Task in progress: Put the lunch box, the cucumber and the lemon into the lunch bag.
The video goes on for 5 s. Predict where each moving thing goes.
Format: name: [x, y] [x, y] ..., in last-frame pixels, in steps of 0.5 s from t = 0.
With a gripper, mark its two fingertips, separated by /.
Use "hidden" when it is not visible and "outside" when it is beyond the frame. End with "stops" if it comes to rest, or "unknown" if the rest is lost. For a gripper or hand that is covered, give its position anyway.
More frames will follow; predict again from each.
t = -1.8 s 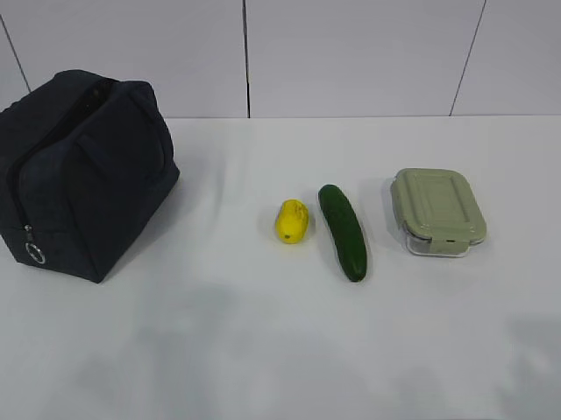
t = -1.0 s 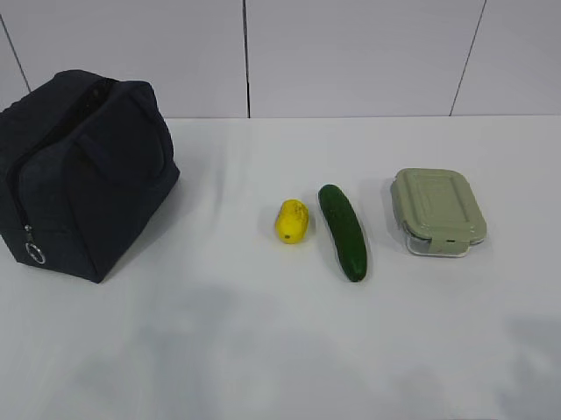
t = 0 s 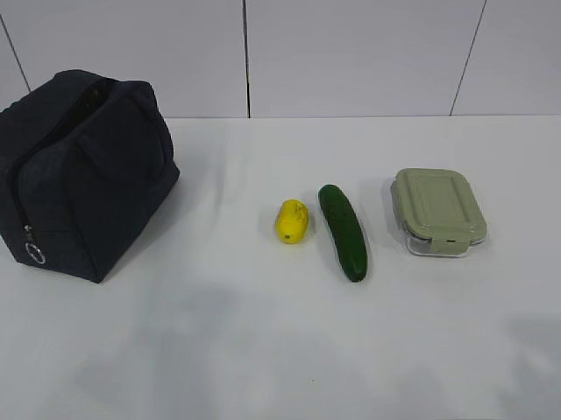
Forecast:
robot's right gripper: outside outside outside [501, 295]/[536, 305] [415, 232]/[441, 248] [468, 192]/[490, 216] [474, 179]/[490, 201] [497, 169]/[513, 188] [483, 187]/[498, 207] [480, 182]/[495, 202] [466, 191]/[481, 212]

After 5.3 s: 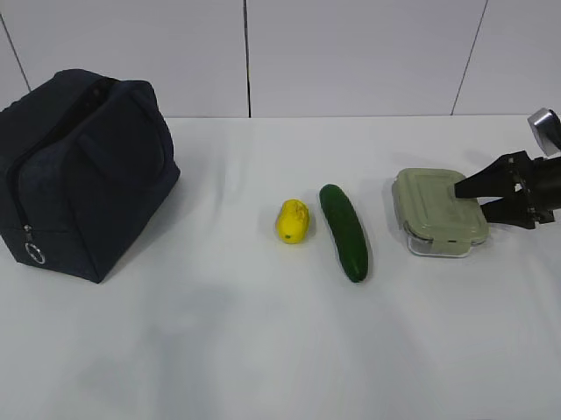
navy lunch bag: [86, 175] [86, 175] [86, 175] [86, 175] [86, 175] [86, 175] [86, 175] [86, 175] [86, 175] [86, 175] [90, 156]
green-lidded lunch box: [438, 212] [438, 212] [434, 212] [427, 214] [418, 215] stops
robot's left gripper: outside outside outside outside outside outside outside outside outside outside/[8, 136] [2, 146]/[4, 146]
robot's right gripper: [457, 192]/[473, 212] [450, 193]/[465, 213] [443, 201]/[458, 222] [431, 206]/[446, 226] [433, 209]/[444, 225] [434, 211]/[443, 224] stops

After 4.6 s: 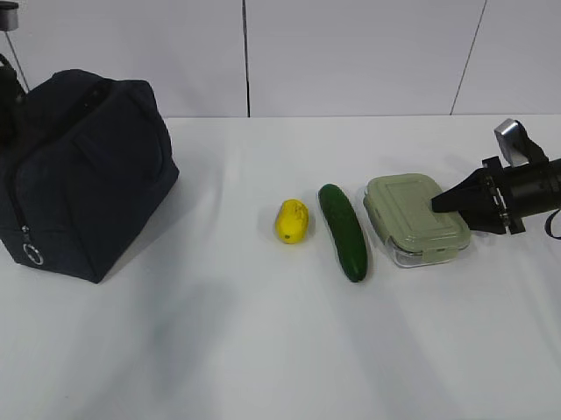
navy lunch bag: [86, 175] [91, 152] [96, 129] [105, 132] [110, 134] [112, 135] [112, 135] [117, 135] [136, 137] [165, 143] [167, 143]
green-lidded lunch box: [416, 219] [416, 219] [416, 219] [415, 217] [416, 209] [416, 198] [411, 174] [386, 129] [338, 81] [288, 53] [235, 61]
robot's left gripper: outside/[11, 143] [6, 143]/[8, 143] [35, 100]/[37, 100] [45, 98]/[46, 98] [54, 98]/[56, 99] [54, 99]/[55, 99] [54, 99]/[55, 99] [56, 98]/[58, 99] [82, 100]/[84, 101] [111, 104]/[112, 104] [113, 104]/[114, 104]
robot's right gripper: [435, 213]/[445, 227] [435, 213]/[445, 227] [435, 213]/[445, 227] [434, 210]/[443, 225] [432, 204]/[441, 219] [434, 188]/[443, 204] [436, 165]/[444, 183] [404, 127]/[412, 146] [355, 69]/[363, 90] [313, 38]/[321, 62] [260, 42]/[271, 68]

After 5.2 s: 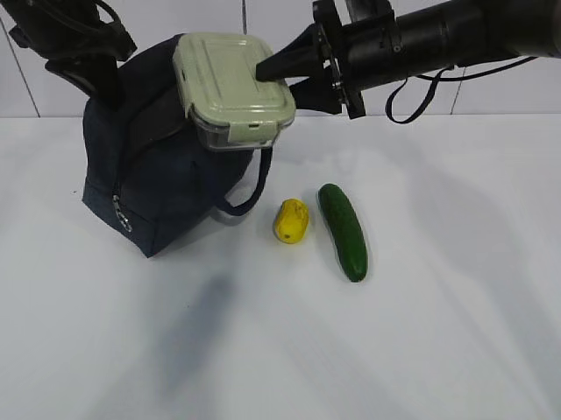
navy lunch bag: [168, 145] [158, 149] [151, 152] [175, 154] [200, 156] [175, 160] [167, 171] stops
green-lidded lunch box: [234, 91] [245, 120] [245, 149] [234, 141] [223, 133] [189, 146] [177, 165] [175, 174] [173, 181] [173, 186] [173, 190]
yellow lemon: [292, 220] [292, 220] [292, 220] [292, 220] [292, 220] [299, 220] [295, 218] [282, 220] [279, 221] [284, 220] [288, 220]
robot's left gripper: [118, 104]/[119, 104] [123, 103]/[124, 104] [131, 103]/[132, 103] [161, 108]/[162, 108] [182, 109]/[184, 110] [183, 109]/[185, 109] [182, 125]/[184, 125] [183, 131]/[185, 131] stops
robot's right gripper: [258, 75]/[270, 97] [266, 103]/[280, 121] [265, 132]/[278, 149] [257, 121]/[269, 141] [241, 118]/[254, 136] [206, 133]/[218, 150] [193, 152]/[208, 167] [189, 172]/[205, 185] [183, 171]/[202, 188] [256, 120]/[269, 141] [337, 160]/[362, 167]

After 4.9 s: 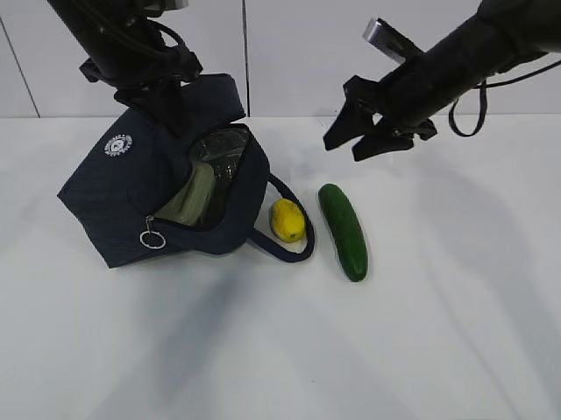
green cucumber: [344, 232] [344, 232] [344, 232] [341, 225] [304, 171] [270, 162] [224, 161] hidden [200, 161] stops
robot's right gripper: [325, 147]/[349, 157] [342, 201]/[369, 203] [331, 224]/[357, 223] [333, 225]/[350, 225] [313, 170]/[329, 172] [266, 153]/[280, 160] [223, 156]/[234, 168] [194, 140]/[207, 163] [205, 144]/[221, 170] [261, 142]/[283, 157] [269, 213]/[300, 209]

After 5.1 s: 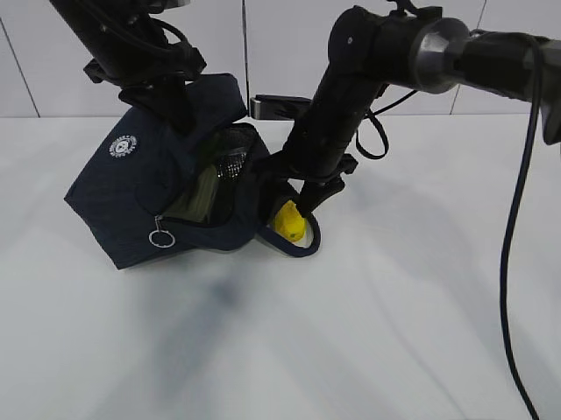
navy lunch bag: [169, 175] [170, 175] [170, 175] [170, 175] [170, 175] [170, 175] [170, 175] [170, 175] [170, 175] [175, 174] [229, 152]
green-lidded lunch box: [177, 190] [178, 190] [178, 190] [178, 190] [178, 190] [178, 190] [178, 190] [178, 190] [178, 190] [182, 188] [227, 167]
green cucumber: [202, 158] [203, 158] [203, 158] [203, 158] [203, 158] [203, 158] [203, 158] [203, 158] [205, 158] [210, 155] [254, 128]
yellow lemon: [288, 220] [289, 221] [291, 221] [301, 186] [280, 167] [237, 169] [223, 204] [224, 204] [224, 204] [227, 201] [264, 154]
robot's left gripper: [189, 130]/[191, 130] [190, 130]/[192, 130] [190, 130]/[192, 130] [191, 130]/[192, 130] [191, 130]/[192, 130] [191, 130]/[192, 130] [191, 130]/[193, 130] [191, 130]/[193, 130] [191, 130]/[193, 130] [192, 130]/[193, 130] [214, 85]/[215, 84]
robot's right gripper: [267, 218]/[299, 213] [270, 221]/[302, 215] [269, 226]/[301, 220] [283, 226]/[302, 222] [259, 145]/[277, 146] [218, 172]/[238, 178] [214, 168]/[239, 176] [258, 162]/[281, 173] [250, 191]/[271, 206] [250, 201]/[251, 202] [296, 134]/[296, 134]

